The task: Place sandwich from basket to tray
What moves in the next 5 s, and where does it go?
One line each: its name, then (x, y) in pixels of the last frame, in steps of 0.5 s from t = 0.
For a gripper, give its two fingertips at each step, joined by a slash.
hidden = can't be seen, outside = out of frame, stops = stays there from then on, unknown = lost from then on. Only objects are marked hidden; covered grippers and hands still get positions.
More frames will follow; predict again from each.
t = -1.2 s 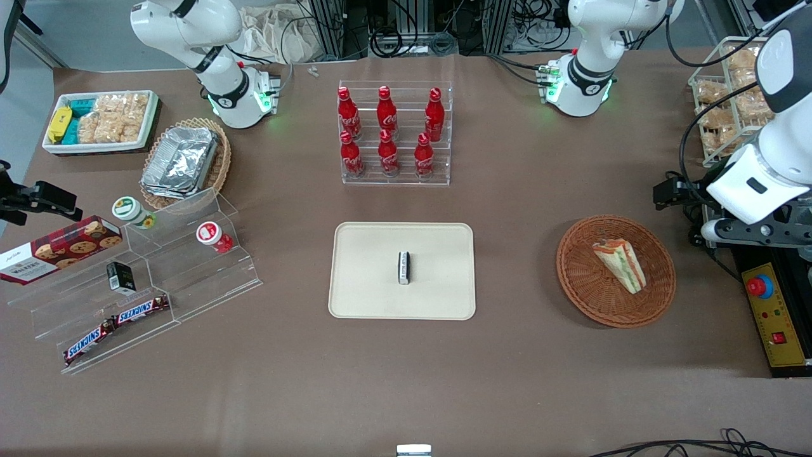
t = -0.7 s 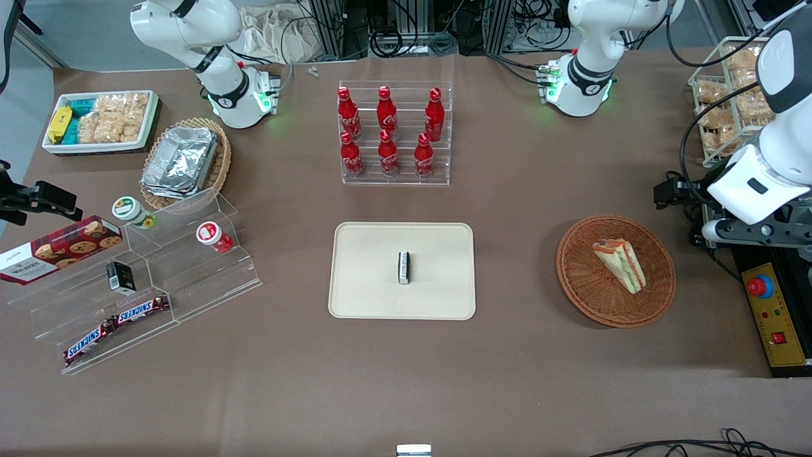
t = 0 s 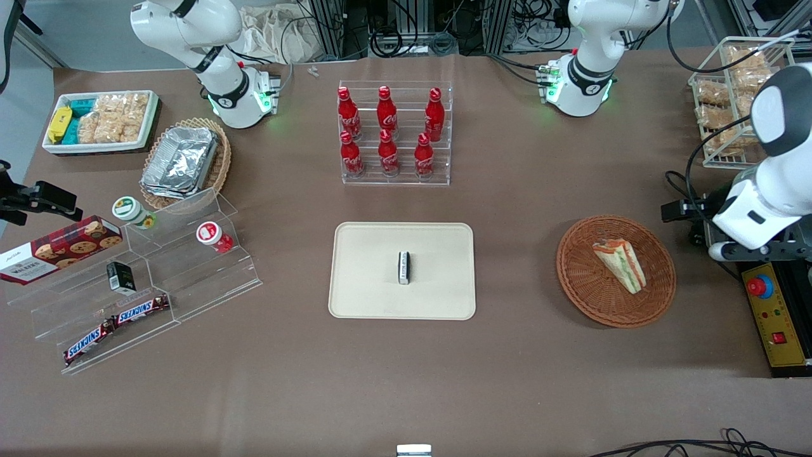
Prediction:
wrapped triangular sandwich: (620, 264) (620, 264) (620, 264) (620, 264) (620, 264) (624, 258) (637, 224) (589, 213) (522, 219) hidden hidden
gripper: (665, 224)/(712, 222) (641, 243)/(679, 232) (629, 263)/(652, 239) (622, 272)/(643, 248) (619, 271)/(636, 251) (622, 260)/(628, 252) (641, 224)/(648, 217) (585, 195)/(592, 192) (518, 201)/(525, 199) (467, 230)/(473, 229) (449, 261)/(455, 260)

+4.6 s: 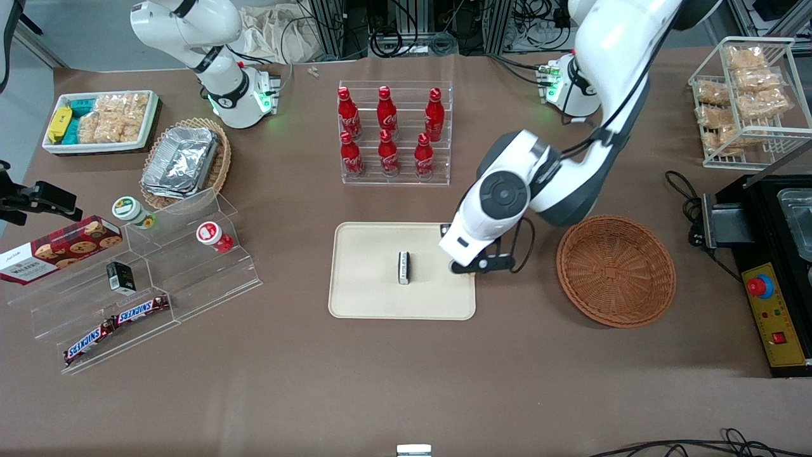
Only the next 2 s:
gripper: (462, 238)/(469, 237) (449, 263)/(454, 262) (445, 265)/(459, 263) (454, 254)/(491, 250) (534, 221)/(580, 220)

